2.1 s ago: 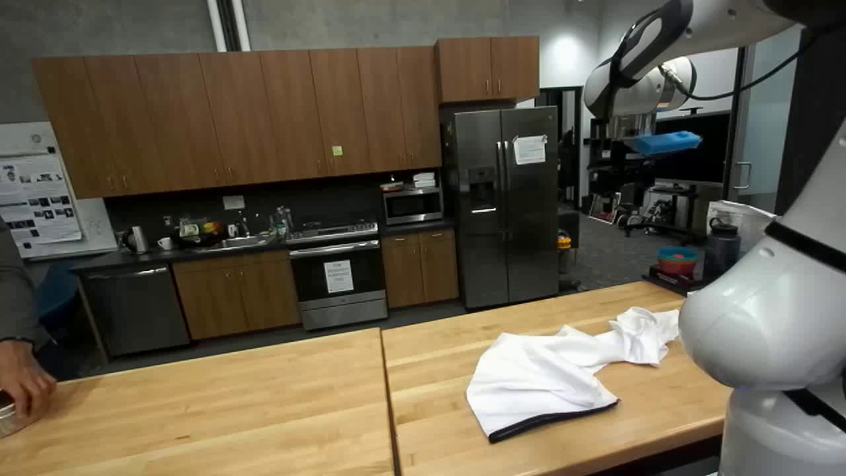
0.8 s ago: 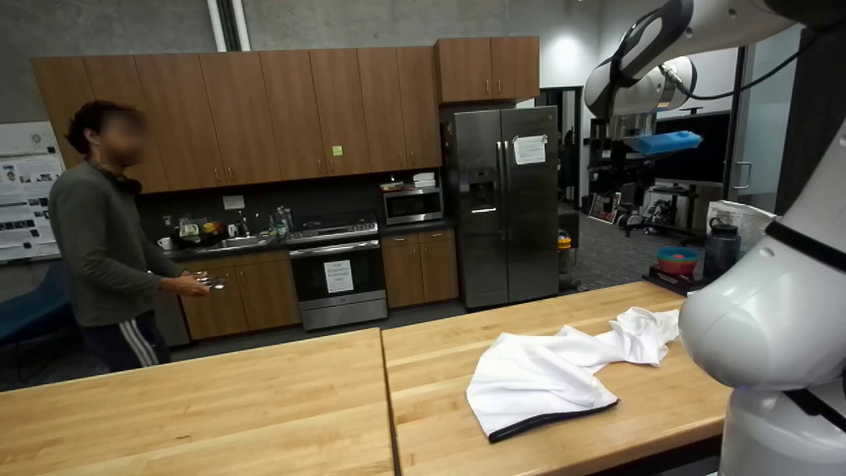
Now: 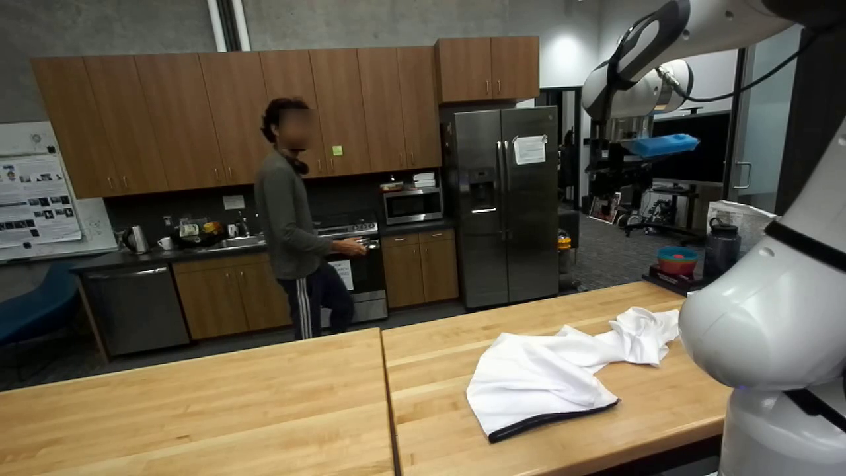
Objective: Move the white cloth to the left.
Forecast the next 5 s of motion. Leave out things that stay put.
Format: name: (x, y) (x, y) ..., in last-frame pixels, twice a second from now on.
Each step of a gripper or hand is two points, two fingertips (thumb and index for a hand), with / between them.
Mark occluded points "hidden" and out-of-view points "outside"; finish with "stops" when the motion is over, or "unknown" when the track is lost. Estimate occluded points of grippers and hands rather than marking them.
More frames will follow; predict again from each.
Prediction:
small metal pot: (356, 246) (432, 237) (512, 230) hidden hidden hidden hidden hidden hidden hidden hidden
hand on the left: (360, 243)/(366, 251) (435, 232)/(439, 241) (513, 223)/(517, 233) outside outside outside outside outside outside outside outside
hand on the right: (349, 241)/(361, 241) outside outside (510, 242)/(506, 247) outside outside outside outside outside outside outside
gripper: (634, 210)/(607, 216) (626, 236)/(600, 243) (618, 269)/(593, 275) (620, 287)/(595, 293) (626, 300)/(601, 307) (628, 298)/(603, 306) (626, 314)/(602, 322) (635, 337)/(610, 345) (633, 342)/(608, 349) (641, 337)/(615, 344) (640, 328)/(614, 337)

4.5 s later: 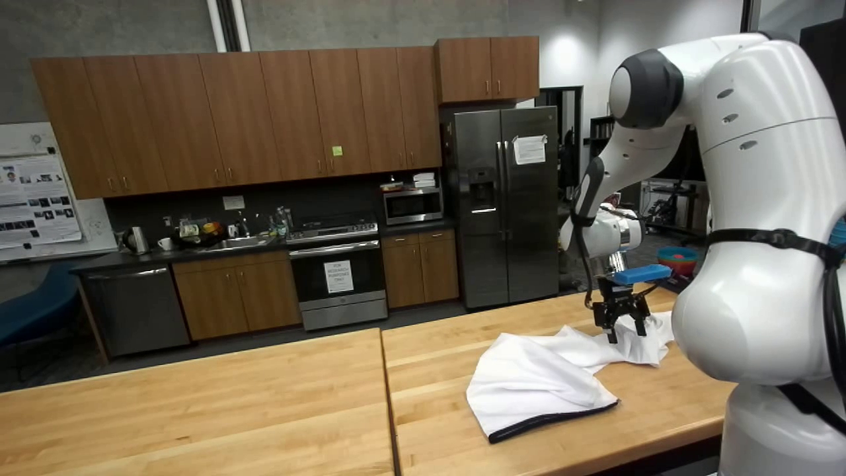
white cloth with dark trim: (566, 368) (566, 368) (566, 368) (566, 368) (566, 368) (564, 368) (555, 366) (548, 361) (546, 356) (547, 352) (547, 347)
gripper: (641, 336)/(615, 344) (640, 328)/(613, 336) (641, 320)/(613, 330) (649, 330)/(620, 339) (648, 343)/(633, 347) (634, 337)/(632, 338) (620, 304)/(619, 305) (588, 275)/(587, 276) (556, 258)/(556, 259) (541, 254)/(541, 254) (574, 247)/(573, 248)

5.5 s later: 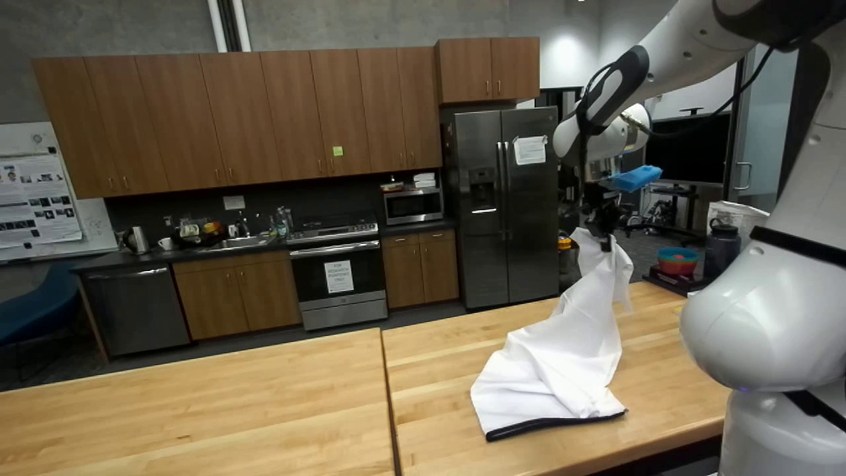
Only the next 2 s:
white cloth with dark trim: (562, 352) (565, 360) (562, 366) (556, 367) (555, 369)
gripper: (608, 250)/(607, 251) (627, 267)/(626, 268) (617, 289)/(616, 290) (591, 295)/(590, 296) (591, 300)/(590, 301)

